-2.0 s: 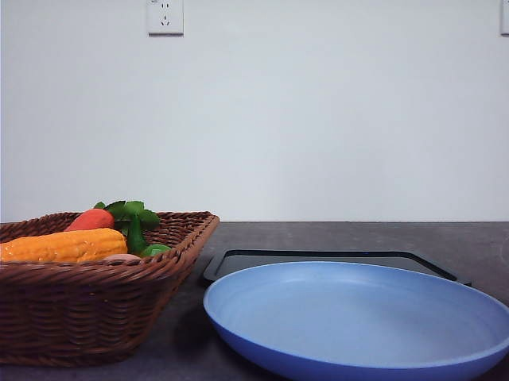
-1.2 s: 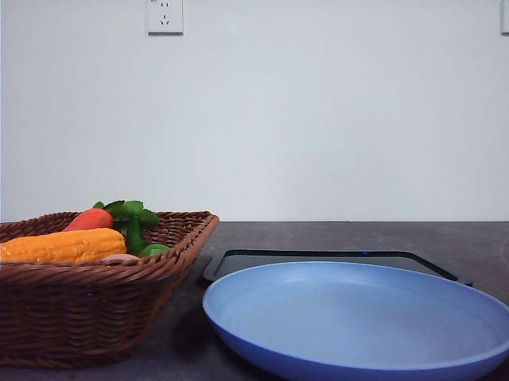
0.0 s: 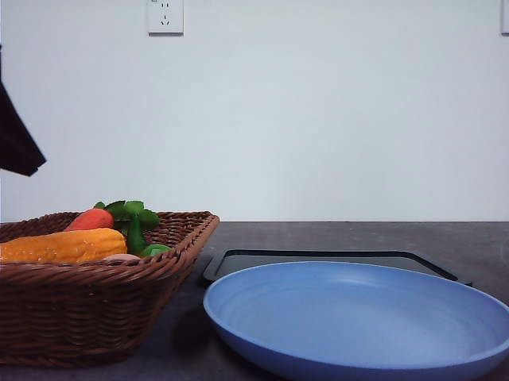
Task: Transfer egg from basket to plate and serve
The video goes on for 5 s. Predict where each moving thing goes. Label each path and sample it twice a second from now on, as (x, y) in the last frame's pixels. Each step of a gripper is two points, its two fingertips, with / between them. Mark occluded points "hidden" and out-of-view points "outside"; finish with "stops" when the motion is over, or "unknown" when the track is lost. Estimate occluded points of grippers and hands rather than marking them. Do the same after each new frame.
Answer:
brown egg: (122, 276) (122, 276) (122, 276) (122, 276) (119, 276) (128, 259) (189, 174) (250, 90) (305, 144) (312, 205) (309, 245)
blue plate: (359, 321) (359, 321) (355, 321) (381, 266) (396, 237) (401, 226) (394, 219) (388, 212) (377, 213) (375, 235) (377, 262)
left gripper: (45, 162)/(33, 173) (68, 144)/(33, 182) (68, 143)/(34, 181) (101, 161)/(51, 206) (127, 214)/(71, 243) (155, 255)/(102, 264) (215, 163)/(167, 187) (275, 70)/(232, 110) (334, 132)/(288, 152) (344, 119)/(296, 137) (342, 61)/(294, 89)
right gripper: outside (463, 279)/(492, 296) (449, 313)/(464, 319) (476, 250)/(491, 259) (492, 218)/(504, 228) (497, 208)/(507, 219) (493, 205)/(505, 216) (489, 202)/(503, 212) (485, 203)/(500, 213) (479, 226)/(494, 235) (472, 253)/(487, 262)

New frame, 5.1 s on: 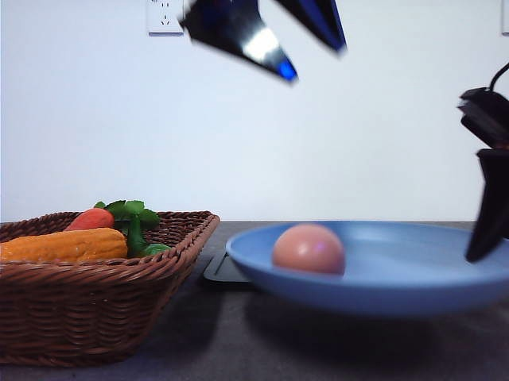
brown egg: (309, 253) (315, 251) (321, 248) (324, 249) (321, 250) (309, 250) (313, 250) (318, 250) stops
blue plate: (377, 268) (353, 261) (328, 255) stops
left gripper: (342, 49)/(293, 79) outside outside outside outside (64, 63)/(57, 63) outside outside outside outside outside
right gripper: (471, 259)/(485, 268) (431, 257)/(445, 263) (392, 255)/(404, 259) (391, 232)/(411, 241) (419, 139)/(425, 142) (419, 118)/(425, 121) (434, 126)/(439, 130) (448, 134)/(452, 140) stops

